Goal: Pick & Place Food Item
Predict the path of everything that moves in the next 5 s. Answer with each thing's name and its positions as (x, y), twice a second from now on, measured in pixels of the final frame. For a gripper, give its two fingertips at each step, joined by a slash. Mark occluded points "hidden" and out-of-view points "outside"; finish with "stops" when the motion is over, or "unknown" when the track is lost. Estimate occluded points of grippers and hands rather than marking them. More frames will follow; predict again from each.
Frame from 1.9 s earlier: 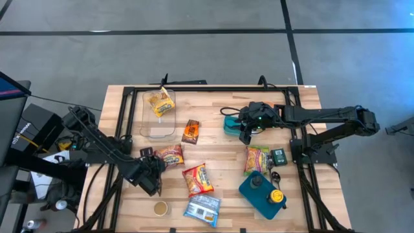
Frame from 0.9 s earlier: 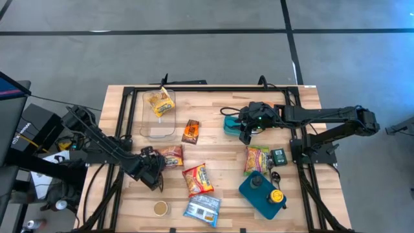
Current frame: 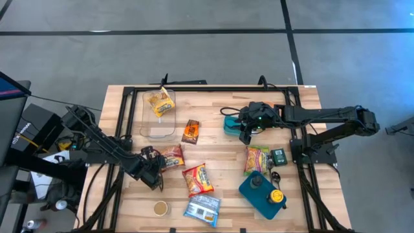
dark red snack bag: (170, 158) (173, 160) (168, 168) (164, 172) stops
robot's left gripper: (160, 166)/(160, 166) (163, 164)/(163, 164) (168, 156)/(168, 156) (166, 156)/(166, 156) (157, 164)/(157, 164) (148, 162)/(148, 162) (146, 161)/(149, 166) (144, 164)/(146, 169) (146, 164)/(148, 168) (148, 166)/(149, 170) (149, 166)/(150, 170)

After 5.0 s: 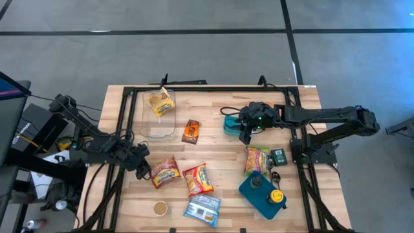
dark red snack bag: (164, 172) (166, 172) (166, 172) (169, 172) (173, 172) (176, 170) (176, 161) (171, 128) (166, 111) stops
robot's left gripper: (149, 166)/(150, 170) (151, 168)/(152, 171) (151, 169)/(151, 170) (152, 169)/(152, 169) (160, 168)/(160, 168) (167, 165)/(167, 165) (168, 156)/(168, 156) (163, 118)/(163, 118) (159, 104)/(159, 104) (164, 105)/(164, 105) (161, 103)/(161, 103)

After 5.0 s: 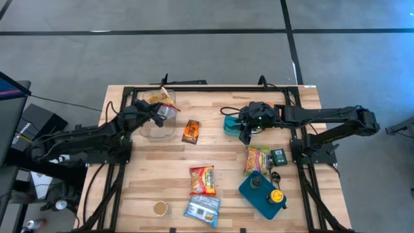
robot's left gripper: (161, 103)/(161, 103) (157, 101)/(157, 101) (157, 100)/(157, 100) (153, 98)/(157, 100) (150, 96)/(157, 99) (150, 94)/(158, 97) (160, 94)/(165, 98) (168, 102)/(170, 107) (176, 121)/(176, 125) (180, 128)/(180, 130) (186, 147)/(186, 147)
robot's right gripper: (233, 126)/(234, 122) (233, 126)/(234, 122) (233, 126)/(234, 122) (233, 126)/(234, 122) (233, 126)/(234, 122) (233, 126)/(234, 122) (233, 126)/(234, 122) (233, 126)/(234, 122) (237, 133)/(238, 129) (242, 136)/(244, 131) (242, 132)/(244, 128)

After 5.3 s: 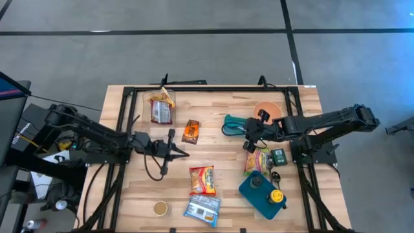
can with tan lid: (162, 208) (162, 208) (162, 208) (162, 208) (162, 208) (162, 208) (162, 208) (162, 208) (162, 208) (163, 208) (168, 202)
robot's left gripper: (190, 155)/(190, 155) (190, 162)/(190, 162) (181, 179)/(181, 179) (162, 202)/(162, 202) (160, 199)/(160, 199) (166, 199)/(166, 199) (154, 203)/(154, 203) (150, 206)/(150, 206) (152, 214)/(152, 214) (156, 208)/(155, 213) (158, 204)/(156, 216)

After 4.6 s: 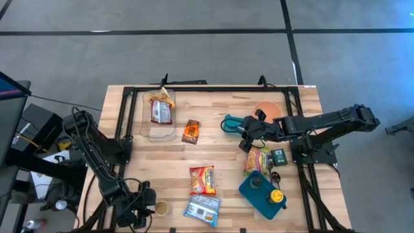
can with tan lid: (163, 208) (170, 201) (176, 194) (182, 190) (183, 188) (183, 188) (184, 188) (185, 187) stops
robot's left gripper: (156, 207)/(156, 214) (159, 203)/(158, 215) (168, 192)/(168, 204) (175, 182)/(176, 194) (175, 184)/(176, 195) (177, 179)/(178, 196) (178, 180)/(180, 196) (180, 182)/(181, 196) (183, 179)/(184, 194) (185, 180)/(185, 195) (190, 178)/(189, 194)

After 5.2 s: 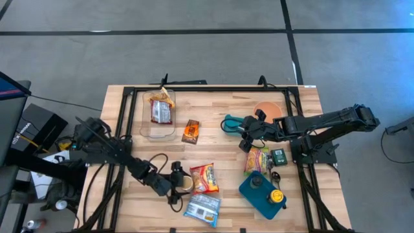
can with tan lid: (186, 184) (187, 184) (188, 183) (188, 182) (187, 178) (189, 157) (193, 149) (198, 151) (201, 153) (205, 155) (212, 154)
robot's left gripper: (191, 178)/(190, 193) (193, 180)/(191, 195) (193, 181)/(192, 194) (193, 179)/(192, 192) (194, 176)/(194, 189) (195, 154)/(197, 166) (197, 145)/(199, 157) (203, 150)/(204, 162) (205, 150)/(206, 162) (212, 153)/(212, 165) (219, 153)/(218, 165)
robot's right gripper: (237, 130)/(239, 126) (237, 130)/(239, 126) (237, 130)/(239, 126) (235, 130)/(238, 126) (235, 129)/(237, 125) (233, 132)/(235, 127) (224, 146)/(226, 141) (222, 149)/(223, 144) (224, 152)/(225, 147) (223, 155)/(224, 147) (224, 159)/(224, 145)

